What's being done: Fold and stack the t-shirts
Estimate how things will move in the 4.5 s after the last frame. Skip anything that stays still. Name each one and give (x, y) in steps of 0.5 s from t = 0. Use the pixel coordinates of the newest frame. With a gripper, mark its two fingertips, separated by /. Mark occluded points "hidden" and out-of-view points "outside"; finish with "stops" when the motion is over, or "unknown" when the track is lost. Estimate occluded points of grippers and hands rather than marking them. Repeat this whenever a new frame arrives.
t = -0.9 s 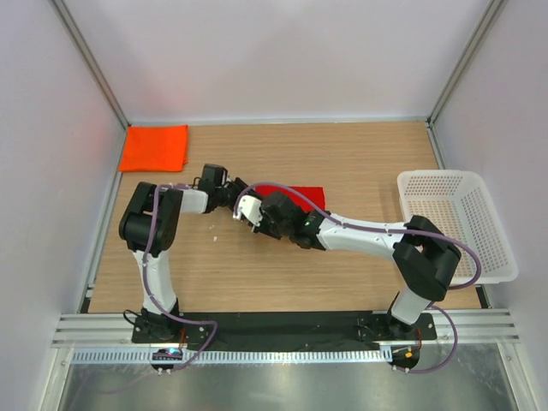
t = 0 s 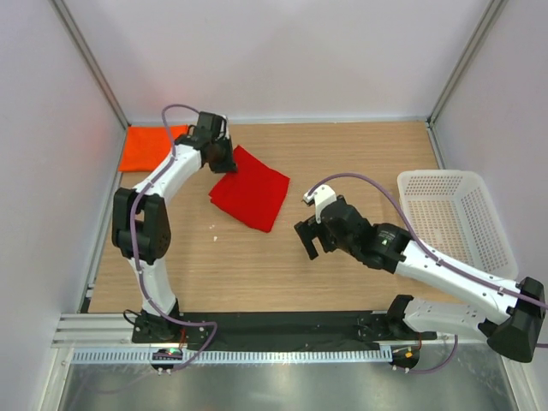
folded red t-shirt: (250, 189) (206, 162) (185, 153) (179, 150) (175, 148) (169, 145) (165, 144) (162, 144) (156, 144) (151, 145)
robot's left gripper: (235, 170)/(235, 170) (196, 133)/(197, 133) (174, 125)/(175, 125) (170, 119)/(170, 119) (161, 118)/(162, 118) (153, 117)/(153, 117) (148, 120)/(149, 120) (136, 123)/(136, 123) (111, 120)/(131, 118) (230, 141)/(255, 145)
robot's right gripper: (304, 241)/(330, 223) (304, 245)/(329, 227) (298, 232)/(322, 216) (295, 229)/(319, 213) (292, 227)/(316, 211) (290, 226)/(314, 210) (286, 224)/(310, 209) (281, 221)/(305, 206) (284, 222)/(308, 207) (301, 228)/(328, 220)

